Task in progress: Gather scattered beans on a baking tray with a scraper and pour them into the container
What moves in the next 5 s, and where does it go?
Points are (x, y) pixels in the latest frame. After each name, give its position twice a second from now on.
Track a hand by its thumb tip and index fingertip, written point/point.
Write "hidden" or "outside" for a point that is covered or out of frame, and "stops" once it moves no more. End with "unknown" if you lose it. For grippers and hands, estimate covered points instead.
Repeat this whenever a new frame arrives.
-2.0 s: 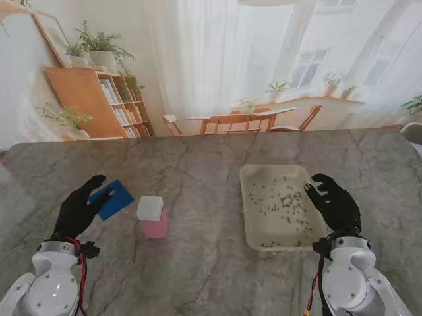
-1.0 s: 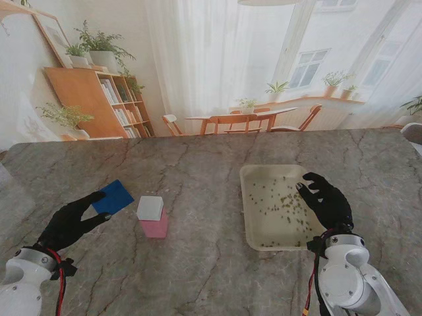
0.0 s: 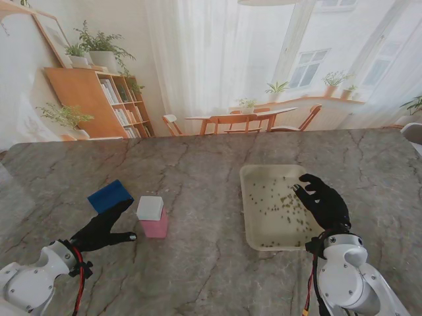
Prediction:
pink square bottle: (154, 222) (154, 222) (154, 222) (158, 223) (160, 222) (162, 221) (162, 220) (161, 212) (170, 194) (186, 181) (198, 170)
white square cap: (150, 208) (150, 208) (150, 208) (154, 209) (159, 208) (162, 206) (162, 204) (159, 195) (170, 178) (193, 166) (210, 156)
left robot hand: (136, 237)/(133, 199) (144, 236)/(142, 201) (150, 233)/(145, 201) (154, 233)/(149, 203) (159, 228)/(153, 201) (162, 228)/(157, 199) (164, 228)/(157, 197) (165, 221)/(156, 188) (175, 205)/(165, 170) (191, 193)/(182, 159) (203, 183)/(195, 150)
right robot hand: (293, 186)/(299, 178) (292, 187)/(298, 179) (291, 187)/(298, 179) (293, 188)/(299, 180) (295, 188)/(301, 180) (298, 189)/(304, 181) (300, 189)/(307, 181) (301, 188)/(308, 181) (290, 182)/(296, 172) (259, 168)/(265, 152) (232, 158)/(237, 134)

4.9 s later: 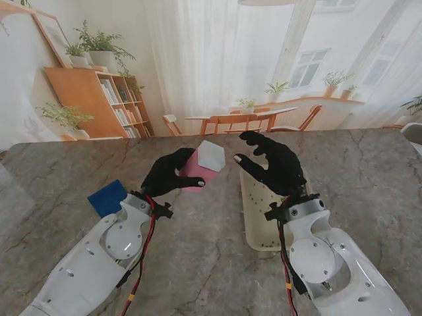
pink square bottle: (198, 170) (196, 170) (204, 175) (205, 177) (204, 177) (202, 176) (201, 176) stops
right robot hand: (235, 157)/(241, 136) (215, 166)/(219, 127) (204, 171)/(204, 129) (204, 172)/(197, 145) (202, 169)/(195, 142) (201, 165)/(194, 135) (199, 161)/(192, 128) (192, 171)/(191, 143) (199, 175)/(188, 152) (208, 176)/(185, 154) (198, 180)/(175, 144)

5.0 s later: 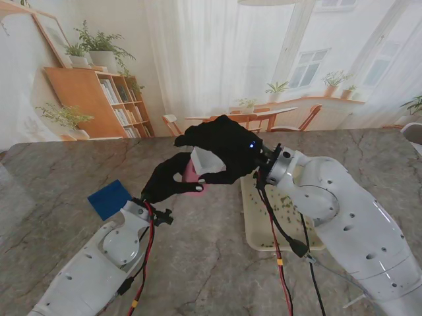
white square cap: (207, 161) (205, 161) (203, 161) (204, 161) (204, 161) (204, 161) (203, 161) (199, 162) (199, 162) (202, 157) (222, 148)
right robot hand: (198, 180)/(175, 144) (192, 166)/(186, 134) (189, 172)/(186, 149) (202, 173)/(183, 152) (203, 173)/(173, 152) (192, 164)/(183, 137) (182, 167)/(184, 140) (188, 173)/(181, 152) (197, 176)/(180, 154) (197, 172)/(183, 150) (216, 163)/(205, 145)

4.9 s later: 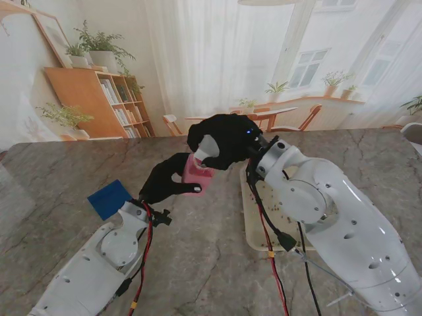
pink square bottle: (197, 175) (195, 174) (193, 173) (192, 173) (191, 173) (191, 174) (191, 174) (191, 174) (193, 180) (189, 186) (183, 190)
white square cap: (208, 149) (278, 144) (332, 158) (348, 179) (349, 196) (351, 210) (348, 212) stops
left robot hand: (200, 189)/(191, 154) (198, 187)/(188, 153) (197, 187)/(186, 153) (196, 187)/(185, 153) (195, 187)/(185, 154) (194, 188)/(185, 154) (194, 188)/(185, 154) (194, 188)/(185, 155) (196, 193)/(188, 160) (191, 198)/(185, 167) (185, 199)/(177, 172)
right robot hand: (202, 164)/(190, 145) (272, 158)/(264, 141) (324, 170)/(319, 154) (339, 187)/(338, 173) (340, 200)/(340, 187) (340, 211)/(342, 197) (335, 213)/(339, 196) (338, 207)/(345, 185) (335, 182)/(344, 154) (291, 169)/(300, 138) (267, 178)/(279, 153)

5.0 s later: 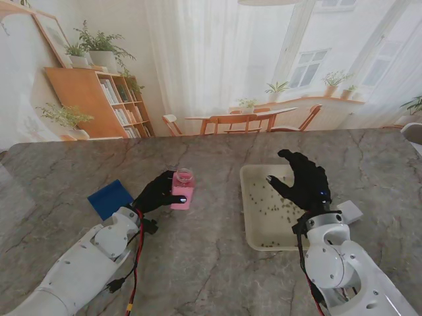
pink square bottle: (183, 190) (179, 196) (176, 200) stops
left robot hand: (185, 199)/(177, 172) (182, 205)/(172, 179) (179, 212)/(169, 186) (165, 213)/(157, 181) (136, 208)/(128, 175) (114, 206)/(103, 179) (111, 206)/(99, 184) (112, 212)/(102, 187) (112, 215)/(104, 187) (113, 214)/(104, 187) (113, 211)/(104, 184)
right robot hand: (267, 178)/(279, 153) (266, 183)/(278, 160) (265, 183)/(277, 161) (265, 184)/(277, 162) (264, 185)/(277, 163) (264, 187)/(276, 165) (263, 188)/(275, 167) (262, 188)/(273, 168) (262, 188)/(273, 168) (264, 188)/(275, 169) (265, 187)/(276, 170)

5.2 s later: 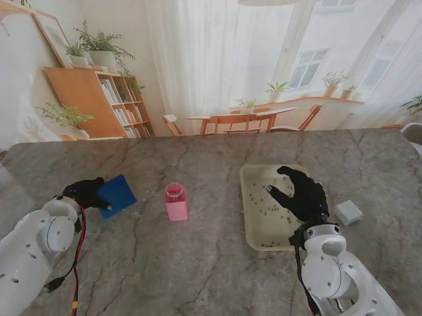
blue scraper: (114, 196) (109, 190) (110, 164) (144, 148) (188, 134) (209, 132) (211, 139) (214, 144) (218, 151) (220, 155) (235, 160)
left robot hand: (111, 207)/(104, 180) (104, 197)/(102, 177) (103, 171)/(100, 153) (135, 155)/(134, 138) (177, 141)/(179, 124) (197, 139)/(200, 121) (203, 145)/(202, 127) (208, 151)/(205, 132) (209, 155)/(206, 134) (217, 159)/(205, 121) (187, 141)/(175, 103)
right robot hand: (266, 187)/(278, 171) (270, 188)/(280, 171) (270, 179)/(282, 159) (251, 173)/(259, 142) (226, 167)/(228, 122) (212, 159)/(206, 114) (211, 155)/(203, 121) (214, 151)/(202, 125) (216, 154)/(204, 127) (218, 157)/(206, 131) (233, 165)/(226, 138)

